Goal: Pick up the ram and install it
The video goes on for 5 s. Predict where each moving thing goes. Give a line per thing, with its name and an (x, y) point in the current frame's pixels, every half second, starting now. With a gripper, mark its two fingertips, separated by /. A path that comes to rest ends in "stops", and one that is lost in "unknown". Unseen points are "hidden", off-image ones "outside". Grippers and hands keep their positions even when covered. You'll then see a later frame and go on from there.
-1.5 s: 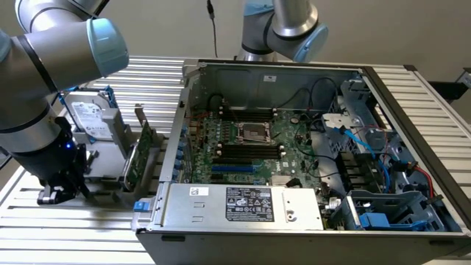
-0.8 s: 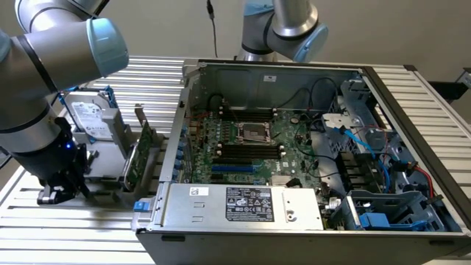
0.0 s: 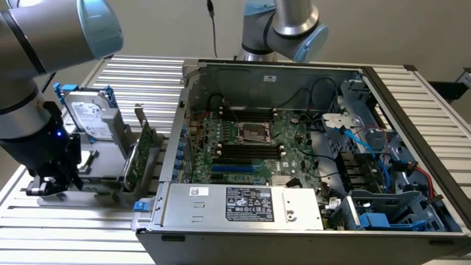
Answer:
green RAM stick: (74, 188) (73, 181) (73, 174) (72, 167) (75, 160) (85, 151) (93, 142) (102, 134) (112, 126) (122, 118) (138, 115)
gripper: (74, 189)/(74, 190) (69, 182)/(68, 184) (67, 175)/(66, 177) (74, 168)/(73, 170) (82, 160)/(81, 162) (91, 151)/(90, 153) (101, 142)/(100, 144) (111, 133)/(110, 135) (122, 124)/(121, 126) (135, 116)/(134, 117) (151, 112)/(150, 114)

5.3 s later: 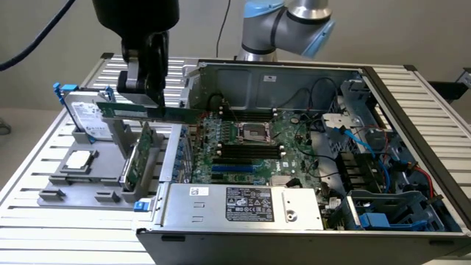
green RAM stick: (148, 113) (165, 110) (180, 106) (193, 102) (204, 98) (215, 97) (227, 96) (238, 95) (250, 94) (260, 94) (262, 95)
gripper: (161, 111)/(161, 113) (178, 108)/(178, 110) (193, 104)/(192, 106) (204, 100)/(204, 102) (214, 97)/(214, 98) (223, 94)/(223, 95) (235, 92)/(235, 93) (247, 91)/(247, 93) (258, 92)/(259, 93) (266, 92)/(267, 94) (267, 94)/(267, 95)

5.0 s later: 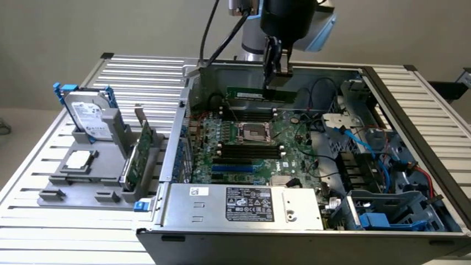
green RAM stick: (262, 95) (262, 98) (262, 100) (261, 101) (261, 102) (260, 103) (259, 105) (257, 110) (257, 115) (256, 119) (256, 122)
gripper: (267, 94)/(267, 95) (268, 96)/(268, 97) (268, 98)/(268, 99) (268, 98)/(268, 99) (268, 98)/(268, 99) (267, 99)/(267, 101) (263, 104)/(264, 105) (263, 109)/(263, 110) (262, 114)/(263, 115) (262, 118)/(262, 119) (261, 121)/(262, 122)

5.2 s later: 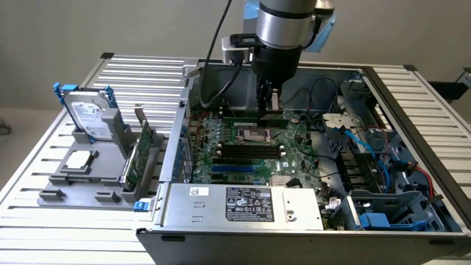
green RAM stick: (255, 123) (255, 127) (254, 130) (254, 133) (254, 136) (253, 139) (253, 141) (253, 143) (253, 145) stops
gripper: (261, 122)/(261, 124) (261, 126)/(261, 127) (260, 129)/(260, 130) (260, 132)/(260, 133) (259, 135)/(259, 136) (259, 138)/(259, 139) (258, 141)/(258, 142) (258, 144)/(258, 145) stops

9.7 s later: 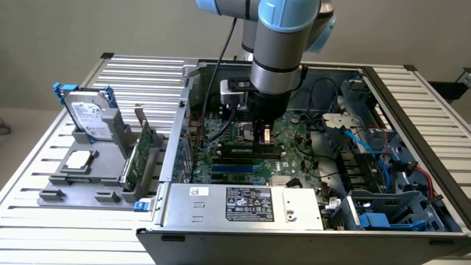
gripper: (256, 149)/(257, 150) (256, 149)/(256, 150) (256, 148)/(256, 150) (256, 149)/(256, 150) (256, 149)/(256, 150) (256, 149)/(256, 151) (255, 146)/(257, 154) (256, 140)/(258, 154) stops

